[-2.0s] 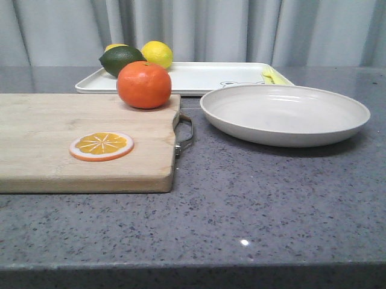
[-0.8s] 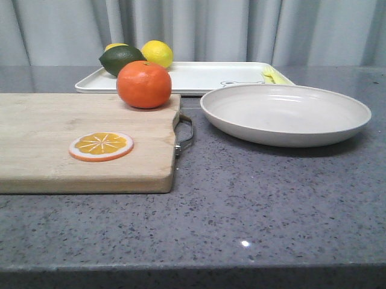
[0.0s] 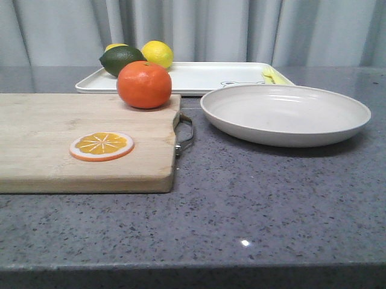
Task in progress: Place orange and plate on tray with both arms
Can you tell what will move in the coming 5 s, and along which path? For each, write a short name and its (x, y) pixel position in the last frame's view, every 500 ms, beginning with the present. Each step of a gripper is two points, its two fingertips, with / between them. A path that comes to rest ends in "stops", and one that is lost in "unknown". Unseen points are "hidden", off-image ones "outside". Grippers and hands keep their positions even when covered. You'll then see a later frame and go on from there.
whole orange: (144, 85) (144, 85) (144, 85) (144, 85) (144, 85) (144, 85) (143, 85) (140, 84) (138, 82) (194, 62) (253, 51)
robot's left gripper: outside outside outside outside outside (133, 24)/(167, 24) (141, 69)/(173, 72) (144, 89)/(175, 92) (147, 89)/(172, 92) (185, 52)/(211, 53) (265, 59)/(297, 62)

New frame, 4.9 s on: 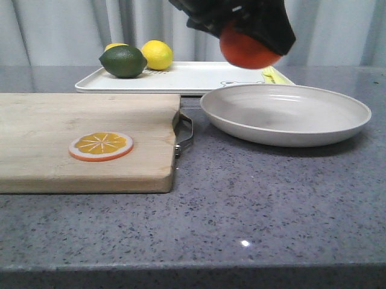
whole orange: (251, 43) (262, 86) (271, 86) (272, 104) stops
robot's left gripper: (256, 43)/(288, 45) (270, 86)/(302, 93) (279, 85)/(314, 93) (275, 86)/(317, 97) (276, 40)/(324, 46) outside outside outside stops
robot's right gripper: outside outside outside outside outside outside outside outside (352, 69)/outside (339, 108)/(375, 120) (333, 110)/(367, 124)

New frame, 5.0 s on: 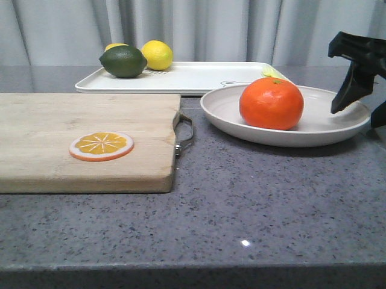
whole orange: (271, 104) (262, 70) (252, 35) (240, 10) (213, 23) (194, 43) (204, 54) (202, 67) stops
round white plate: (285, 115) (275, 82) (265, 49) (251, 24) (221, 34) (200, 51) (210, 61) (208, 73) stops
robot's right gripper: (333, 110)/(367, 124) (342, 119)/(351, 124) (339, 112)/(343, 115) (310, 7)/(313, 10) (260, 27)/(263, 29) (243, 51)/(245, 53) (249, 62)/(252, 64) (247, 77)/(250, 79) (244, 76)/(249, 79) (246, 56)/(262, 69) outside

